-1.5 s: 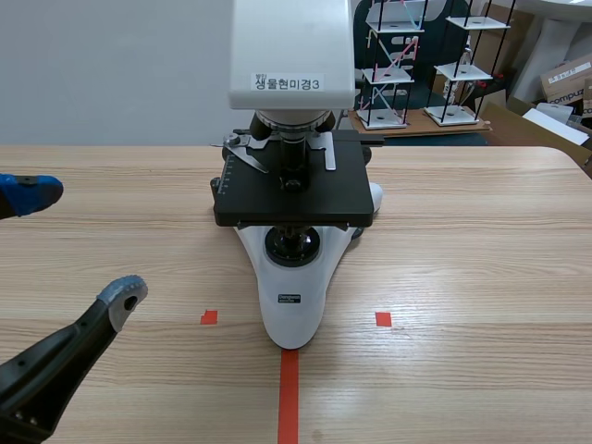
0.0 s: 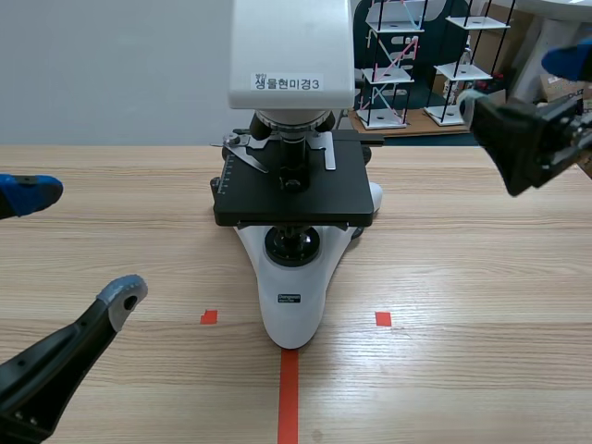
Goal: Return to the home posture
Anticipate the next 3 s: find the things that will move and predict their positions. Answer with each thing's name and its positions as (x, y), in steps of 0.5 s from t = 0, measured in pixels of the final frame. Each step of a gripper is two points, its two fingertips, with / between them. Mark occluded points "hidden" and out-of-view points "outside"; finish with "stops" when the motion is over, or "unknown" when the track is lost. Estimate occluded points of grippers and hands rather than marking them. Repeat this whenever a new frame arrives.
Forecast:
right gripper: (546, 62)/(463, 99) (547, 191)/(467, 237) (558, 198)/(475, 248) (569, 205)/(482, 259) (580, 213)/(489, 270) stops

